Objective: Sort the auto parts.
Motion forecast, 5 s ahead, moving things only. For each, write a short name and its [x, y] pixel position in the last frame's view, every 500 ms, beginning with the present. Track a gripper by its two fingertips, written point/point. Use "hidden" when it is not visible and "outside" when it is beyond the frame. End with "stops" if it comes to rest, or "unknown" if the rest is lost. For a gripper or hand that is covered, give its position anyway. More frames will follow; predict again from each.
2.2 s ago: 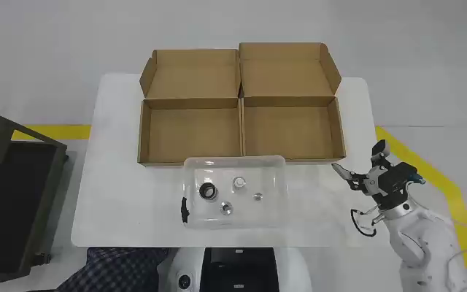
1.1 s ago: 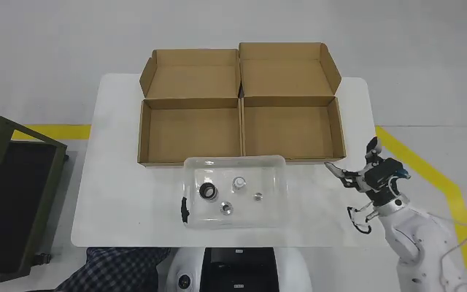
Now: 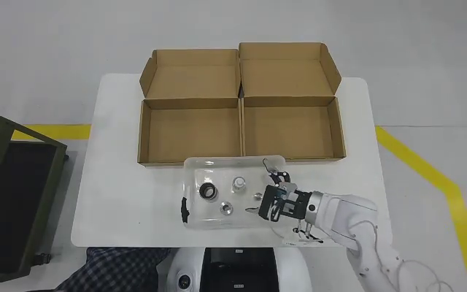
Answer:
white spray bottle: [239, 185] [239, 185] [239, 185] [238, 185] [235, 186] [254, 163] [286, 136] [300, 129] [289, 130] [282, 124] [274, 121]
robot's right gripper: [246, 213]/[261, 163] [237, 209]/[250, 161] [233, 204]/[242, 167] [232, 192]/[235, 180] [230, 196]/[233, 181] [244, 171]/[249, 154] [284, 141]/[289, 124] [299, 136]/[303, 119] [286, 137]/[292, 122] [276, 126]/[284, 115] [265, 123]/[274, 115]

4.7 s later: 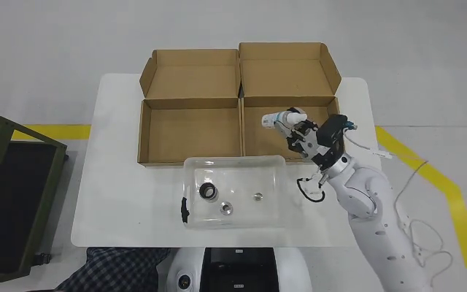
white spray bottle: [283, 120] [269, 122] [266, 123] [263, 125] stops
robot's right gripper: [275, 122]/[284, 113] [261, 122]/[270, 115] [257, 124]/[266, 116] [255, 126]/[263, 119] [246, 135]/[272, 112] [249, 148]/[281, 112] [247, 196]/[269, 148] [251, 216]/[264, 168] [253, 214]/[265, 168] [254, 207]/[260, 180] [254, 199]/[256, 192]

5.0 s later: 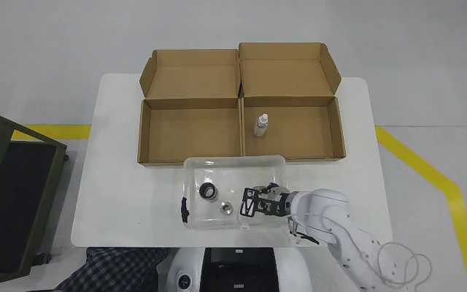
small yellow bottle with silver cap: hidden [240, 188] [235, 178] [239, 165] [258, 153] [274, 146] [275, 145] [270, 141] [283, 134] [287, 130] [281, 132]
robot's right gripper: [254, 199]/[256, 192] [243, 197]/[245, 190] [233, 182]/[236, 175] [241, 172]/[244, 163] [261, 160]/[265, 150] [278, 154]/[282, 144] [278, 153]/[282, 144] [272, 144]/[277, 137] [286, 130]/[291, 125] [282, 129]/[287, 125] [276, 131]/[281, 127]

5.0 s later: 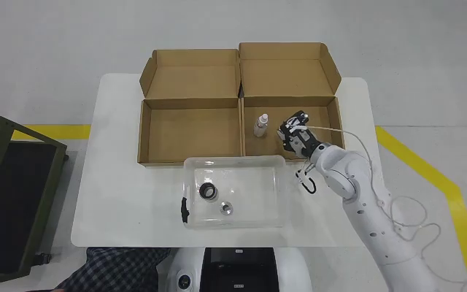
robot's right gripper: [276, 131]/[281, 127] [274, 133]/[278, 130] [271, 133]/[285, 121] [271, 137]/[286, 121] [249, 182]/[258, 160] [238, 206]/[242, 184] [235, 213]/[236, 191] [232, 214]/[232, 193] [229, 218]/[229, 195] [224, 220]/[224, 198] [222, 216]/[222, 202]

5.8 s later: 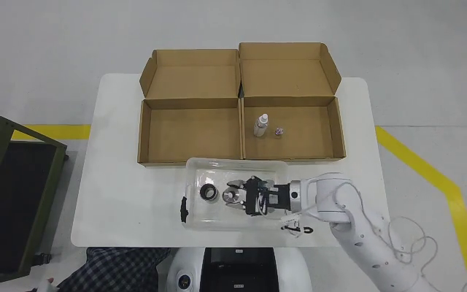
silver metal bushing: [231, 196] [242, 179] [250, 169] [250, 162] [244, 152] [231, 137] [226, 133] hidden hidden hidden hidden
robot's right gripper: [226, 204]/[227, 189] [238, 187]/[240, 170] [246, 177]/[249, 160] [247, 173]/[250, 157] [236, 162]/[241, 147] [223, 143]/[229, 131] [220, 138]/[226, 127] [219, 139]/[225, 129] [221, 144]/[227, 131] [215, 146]/[223, 128] [209, 167]/[217, 141]

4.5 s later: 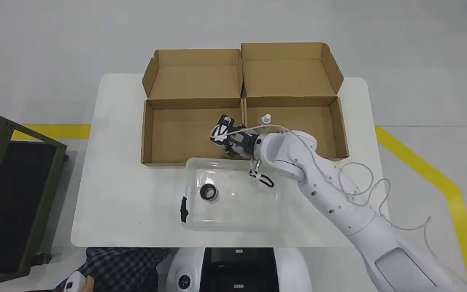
black cylindrical sleeve: [209, 193] [209, 193] [209, 193] [209, 193] [209, 193] [209, 193] [206, 193] [206, 193] [207, 189] [221, 172] [233, 158]
robot's right gripper: [215, 146]/[223, 128] [209, 167]/[217, 141] [212, 202]/[216, 173] [216, 204]/[220, 174] [211, 211]/[215, 178] [205, 212]/[209, 176] [204, 203]/[206, 181] [202, 204]/[203, 185] [202, 203]/[203, 180] [209, 190]/[213, 163] [235, 167]/[242, 139]

